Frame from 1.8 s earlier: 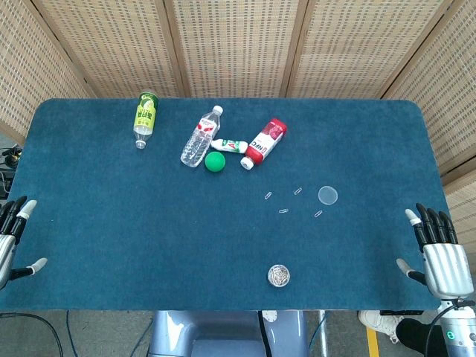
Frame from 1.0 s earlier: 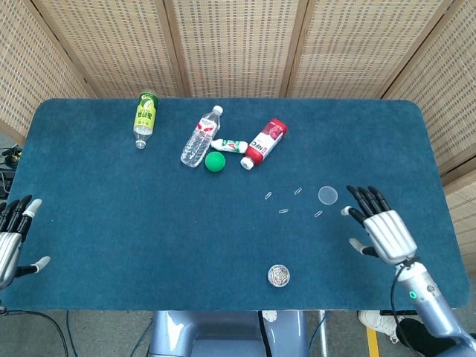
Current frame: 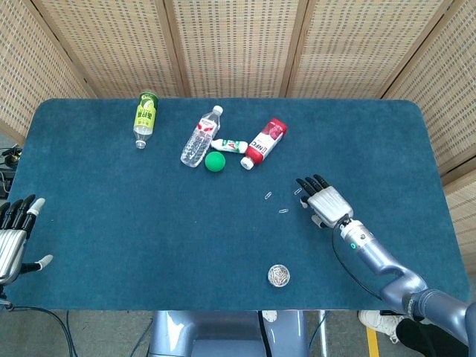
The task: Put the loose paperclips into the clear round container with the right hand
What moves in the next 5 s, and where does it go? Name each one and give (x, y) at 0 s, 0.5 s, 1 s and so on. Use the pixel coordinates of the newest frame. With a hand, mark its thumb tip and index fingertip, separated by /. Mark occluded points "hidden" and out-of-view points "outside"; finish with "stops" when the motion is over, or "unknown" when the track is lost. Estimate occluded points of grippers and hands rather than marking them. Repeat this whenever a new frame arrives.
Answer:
right robot hand: (313, 216)/(305, 207) (314, 216)/(309, 209) (317, 217)/(313, 212) (315, 216)/(312, 212) (315, 214)/(312, 210) (310, 215)/(307, 212) (288, 244)/(284, 241) (270, 274)/(265, 270) (269, 279)/(264, 275) (271, 279)/(268, 276) (272, 277)/(265, 270)

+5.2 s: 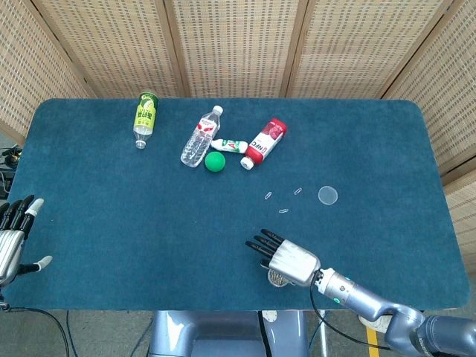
right robot hand: (272, 274)/(263, 266) (290, 220)/(279, 205) (294, 196)/(289, 181) (290, 193)/(286, 183) (296, 193)/(292, 187) (297, 193)/(295, 189) (297, 193)/(294, 190) (295, 193)/(293, 189) (295, 192)/(292, 189) (293, 192)/(290, 188) (284, 196)/(281, 192)

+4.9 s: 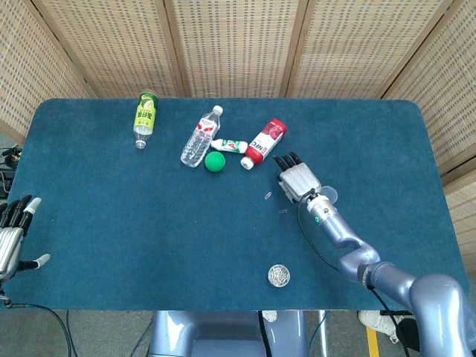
right robot hand: (285, 190)/(282, 186) (280, 218)/(276, 214) (280, 264)/(275, 260) (270, 280)/(265, 276) (270, 278)/(266, 274) (270, 278)/(266, 273) (276, 270)/(269, 264) (281, 241)/(273, 232) (278, 208)/(271, 196) (274, 202)/(270, 195) (272, 199)/(268, 195)

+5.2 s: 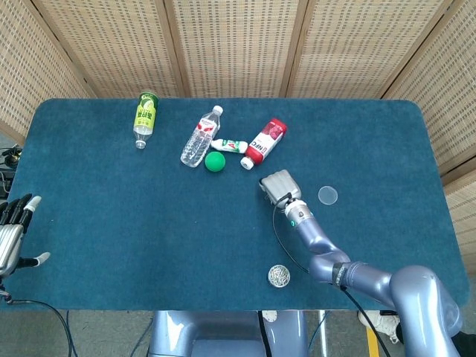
right robot hand: (271, 199)/(268, 195) (272, 200)/(269, 196) (277, 203)/(273, 199) (276, 202)/(271, 195) (275, 202)/(263, 182) (270, 201)/(261, 189) (270, 203)/(264, 195) (274, 203)/(269, 197) stops

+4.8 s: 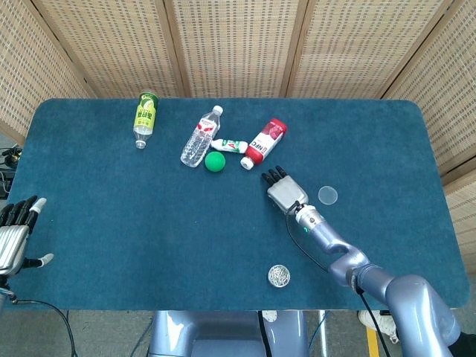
right robot hand: (277, 204)/(273, 199) (275, 203)/(270, 198) (273, 202)/(268, 197) (278, 210)/(273, 206) (288, 241)/(283, 237) (283, 268)/(278, 264) (270, 274)/(265, 270) (270, 276)/(265, 271) (274, 273)/(269, 269) (274, 272)/(269, 267) (286, 261)/(270, 246)

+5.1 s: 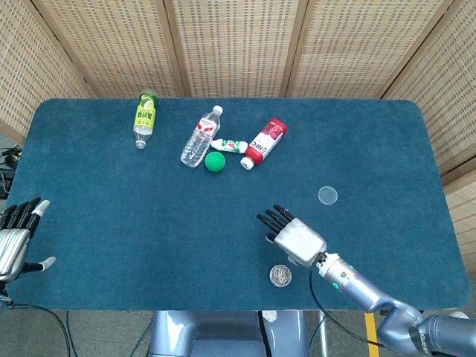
right robot hand: (289, 258)/(270, 241) (294, 226)/(282, 206) (288, 214)/(283, 204) (286, 213)/(283, 205) (284, 213)/(281, 207) (282, 214)/(279, 207) (284, 212)/(282, 206) (283, 212)/(281, 208) (282, 212)/(280, 208) (280, 214)/(277, 210) (276, 222)/(273, 217)

